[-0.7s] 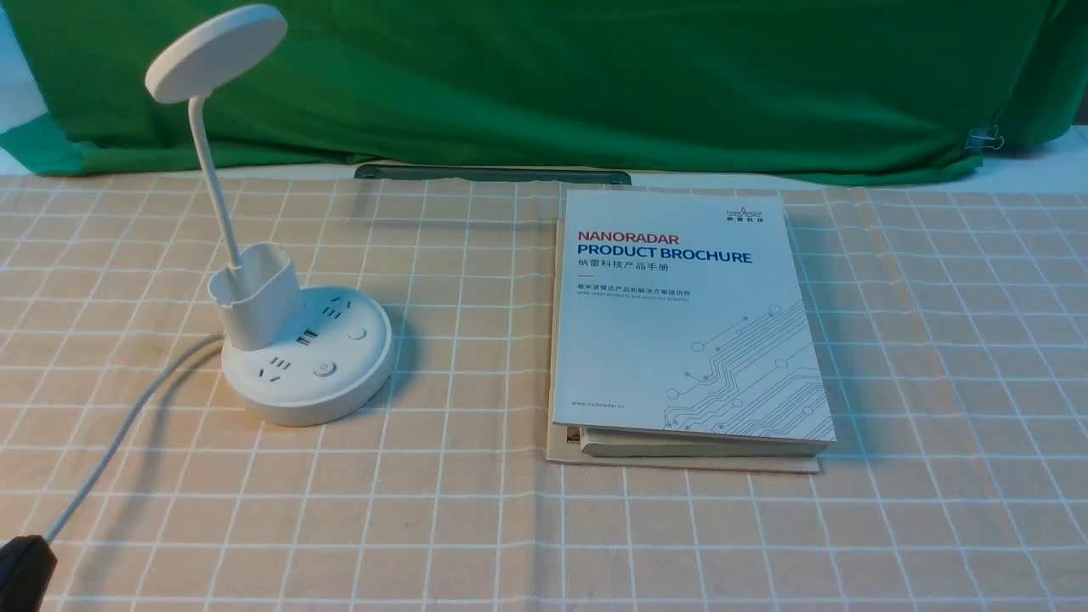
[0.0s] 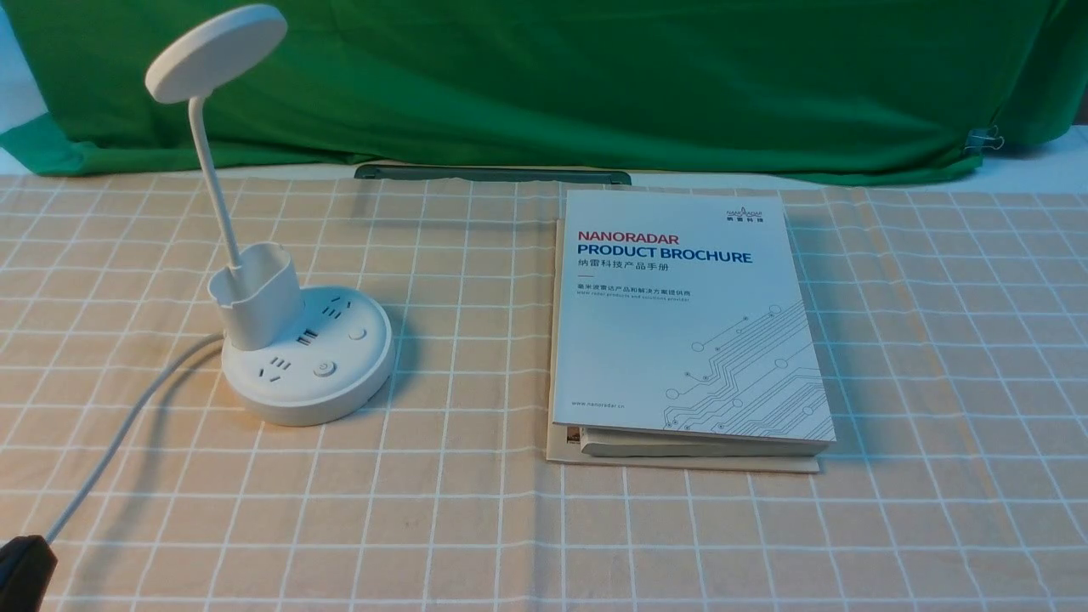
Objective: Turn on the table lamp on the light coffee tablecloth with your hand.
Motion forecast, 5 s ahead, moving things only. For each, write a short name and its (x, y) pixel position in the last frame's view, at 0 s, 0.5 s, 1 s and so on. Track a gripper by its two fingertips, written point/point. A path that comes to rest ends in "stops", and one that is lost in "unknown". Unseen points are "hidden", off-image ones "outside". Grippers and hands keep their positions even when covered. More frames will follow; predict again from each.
robot's left gripper: (45, 548)/(49, 548) (45, 548)/(49, 548) outside outside outside (331, 424)/(334, 424) (376, 316)/(378, 316) (390, 299)/(392, 299) (387, 314)/(389, 314) (387, 315)/(390, 316) (400, 316)/(403, 316)

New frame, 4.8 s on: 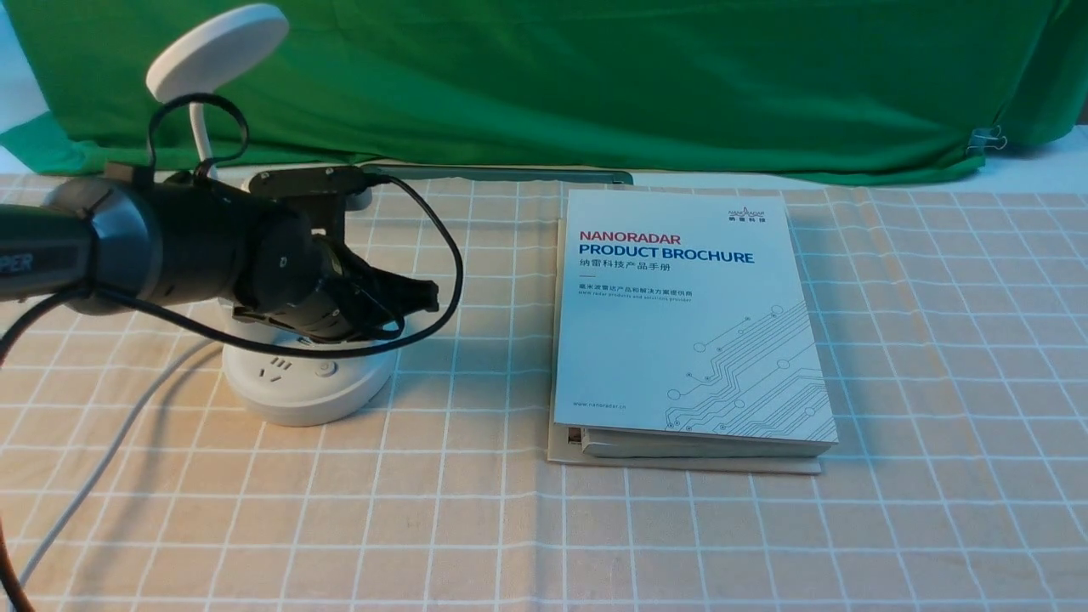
robot's left gripper: (395, 324)/(398, 324) (421, 305)/(423, 305) (468, 330)/(471, 331) (314, 300)/(317, 301) (191, 356)/(195, 358) outside (41, 549)/(46, 549) stops

